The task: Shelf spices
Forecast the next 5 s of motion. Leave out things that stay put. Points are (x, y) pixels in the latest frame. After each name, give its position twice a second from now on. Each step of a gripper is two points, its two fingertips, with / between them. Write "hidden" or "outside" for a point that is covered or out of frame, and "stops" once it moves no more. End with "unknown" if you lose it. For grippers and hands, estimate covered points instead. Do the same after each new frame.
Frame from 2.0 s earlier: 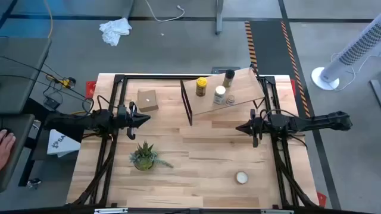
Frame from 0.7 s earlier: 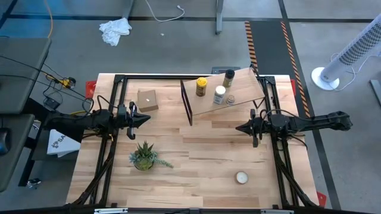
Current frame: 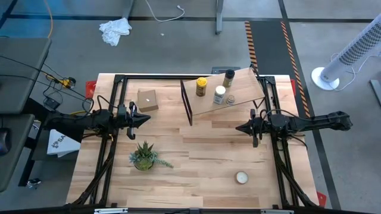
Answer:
wooden shelf with black frame: (223, 93) (223, 93) (223, 93) (223, 93) (223, 93) (223, 93) (223, 93) (223, 93) (222, 94) (219, 95) (211, 97)
yellow-lidded spice jar: (201, 87) (201, 87) (201, 87) (201, 87) (201, 87) (201, 87) (201, 87) (201, 87) (200, 87) (197, 88) (187, 89)
white-lidded spice bottle: (219, 95) (219, 95) (219, 95) (219, 95) (219, 95) (219, 95) (219, 95) (219, 95) (218, 95) (214, 97) (204, 100)
black-lidded spice jar: (229, 78) (229, 78) (229, 78) (229, 78) (229, 78) (229, 78) (229, 78) (229, 78) (228, 79) (225, 81) (217, 85)
small clear glass shaker: (230, 100) (230, 100) (230, 100) (230, 100) (230, 100) (230, 100) (230, 100) (230, 100) (230, 100) (226, 102) (215, 107)
robot's left gripper: (150, 117)/(150, 118) (150, 117)/(150, 117) (145, 108)/(145, 109) (158, 98)/(158, 98) (167, 87)/(167, 87) (169, 76)/(169, 76) (163, 75)/(163, 75) (162, 89)/(162, 89) (161, 90)/(161, 90) (155, 91)/(155, 91) (154, 99)/(154, 99)
robot's right gripper: (235, 128)/(235, 128) (235, 128)/(235, 128) (235, 128)/(235, 128) (235, 128)/(235, 128) (236, 122)/(236, 122) (281, 73)/(281, 73) (279, 61)/(279, 61) (269, 72)/(269, 72) (272, 81)/(272, 81) (263, 89)/(263, 89) (253, 99)/(253, 99)

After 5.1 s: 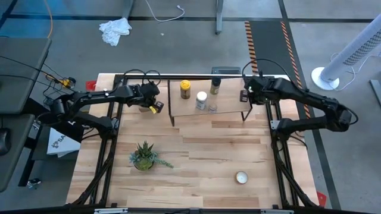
wooden shelf with black frame: (210, 98) (204, 100) (202, 103) (201, 102) (201, 100) (200, 100) (200, 100) (200, 100) (200, 100) (200, 103) (197, 107)
yellow-lidded spice jar: (185, 89) (181, 91) (179, 96) (177, 96) (177, 93) (176, 93) (176, 93) (176, 93) (176, 93) (176, 97) (174, 102)
white-lidded spice bottle: (201, 100) (196, 103) (196, 107) (195, 106) (194, 104) (193, 104) (193, 104) (193, 104) (193, 104) (193, 107) (189, 111)
black-lidded spice jar: (215, 86) (211, 88) (208, 90) (207, 89) (207, 88) (207, 88) (207, 88) (207, 88) (207, 88) (207, 90) (203, 94)
small clear glass shaker: (213, 108) (208, 111) (208, 113) (207, 112) (206, 111) (205, 111) (205, 111) (205, 111) (205, 111) (206, 113) (201, 118)
robot's left gripper: (154, 102)/(154, 102) (160, 108)/(160, 108) (162, 116)/(162, 116) (157, 107)/(157, 107) (154, 101)/(154, 101) (146, 103)/(146, 103) (140, 80)/(140, 80) (156, 62)/(156, 62) (171, 72)/(171, 72) (176, 78)/(176, 78) (178, 83)/(178, 83)
robot's right gripper: (251, 101)/(251, 101) (246, 111)/(246, 111) (242, 116)/(242, 116) (253, 103)/(253, 103) (246, 97)/(246, 97) (243, 100)/(243, 100) (244, 97)/(244, 97) (245, 101)/(245, 101) (248, 104)/(248, 104) (244, 103)/(244, 103) (240, 110)/(240, 110)

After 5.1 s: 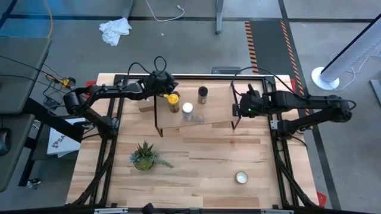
wooden shelf with black frame: (196, 108) (190, 120) (190, 126) (190, 126) (193, 126) (196, 126) (199, 126) stops
yellow-lidded spice jar: (174, 103) (169, 116) (167, 122) (167, 122) (170, 122) (173, 121) stops
white-lidded spice bottle: (188, 112) (183, 125) (181, 132) (181, 132) (184, 132) (187, 132) stops
black-lidded spice jar: (202, 95) (198, 107) (197, 114) (198, 114) (201, 114) (204, 114) (206, 114) stops
small clear glass shaker: (200, 119) (196, 132) (194, 139) (195, 139) (197, 139) (199, 139) stops
robot's left gripper: (179, 85)/(179, 85) (185, 98)/(185, 98) (179, 79)/(179, 79) (149, 87)/(149, 87) (141, 104)/(141, 104) (145, 108)/(145, 108) (145, 137)/(145, 137) (145, 165)/(145, 165) (145, 164)/(145, 164) (141, 139)/(141, 139) (148, 113)/(148, 113)
robot's right gripper: (240, 112)/(240, 112) (235, 124)/(235, 124) (241, 95)/(241, 95) (215, 91)/(215, 91) (220, 102)/(220, 102) (234, 98)/(234, 98) (238, 89)/(238, 89) stops

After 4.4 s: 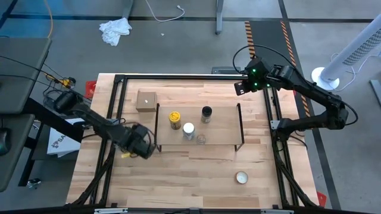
yellow-lidded spice jar: (175, 120) (176, 120) (176, 121) (176, 121) (176, 121) (176, 122) (175, 123) (146, 151) (146, 164) hidden (149, 166)
robot's left gripper: (141, 144)/(141, 144) (147, 121)/(147, 121) (159, 99)/(160, 102) (173, 98)/(173, 112) (179, 108)/(175, 121) (179, 113)/(175, 125) (178, 117)/(176, 126) (143, 143)/(141, 154) (148, 159)/(146, 169) (148, 158)/(145, 171) (144, 132)/(148, 145)
robot's right gripper: (239, 87)/(239, 87) (239, 87)/(239, 87) (237, 83)/(237, 83) (241, 84)/(245, 81) (238, 89)/(245, 83) (238, 89)/(245, 83) (238, 90)/(245, 83) (235, 92)/(241, 85) (230, 100)/(234, 95) (229, 108)/(233, 103) (216, 109)/(217, 99)

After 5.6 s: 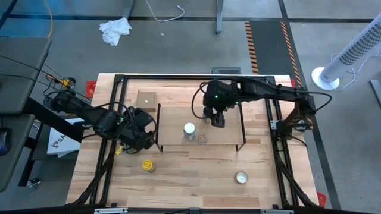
black-lidded spice jar: (207, 114) (207, 114) (212, 114) hidden hidden hidden (252, 156) stops
robot's left gripper: (149, 120)/(157, 131) (149, 118)/(158, 128) (150, 115)/(158, 125) (150, 112)/(159, 122) (150, 111)/(159, 122) (150, 112)/(159, 122) (150, 111)/(158, 122) (150, 113)/(158, 124) stops
robot's right gripper: (208, 116)/(208, 105) (205, 119)/(206, 109) (211, 115)/(212, 108) (243, 150)/(243, 141) (253, 156)/(257, 150) (250, 158)/(255, 151) (258, 157)/(262, 147) (220, 143)/(223, 131) (201, 146)/(204, 134) (198, 144)/(201, 135) (225, 151)/(227, 144)

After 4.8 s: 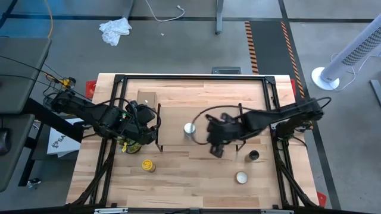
white-lidded spice bottle: (189, 131) (189, 131) (189, 131) (189, 131) (189, 131) (189, 131) (189, 131) (191, 128) (204, 125) (221, 166) (213, 156)
small clear glass shaker: (208, 136) hidden hidden hidden hidden (254, 176) stops
robot's left gripper: (150, 113)/(158, 125) (150, 113)/(158, 124) (150, 113)/(158, 124) (150, 114)/(158, 125) (150, 112)/(158, 123) (157, 105)/(164, 117) (159, 110)/(166, 122) (160, 111)/(166, 123) (160, 106)/(167, 118) (165, 105)/(171, 118) (170, 107)/(177, 119)
robot's right gripper: (209, 141)/(211, 134) (243, 176)/(246, 169) (254, 177)/(260, 173) (252, 178)/(261, 172) (256, 174)/(264, 165) (211, 129)/(217, 117) (190, 136)/(196, 124) (185, 135)/(192, 125) (200, 124)/(204, 116) (223, 170)/(225, 163) (211, 160)/(214, 154)

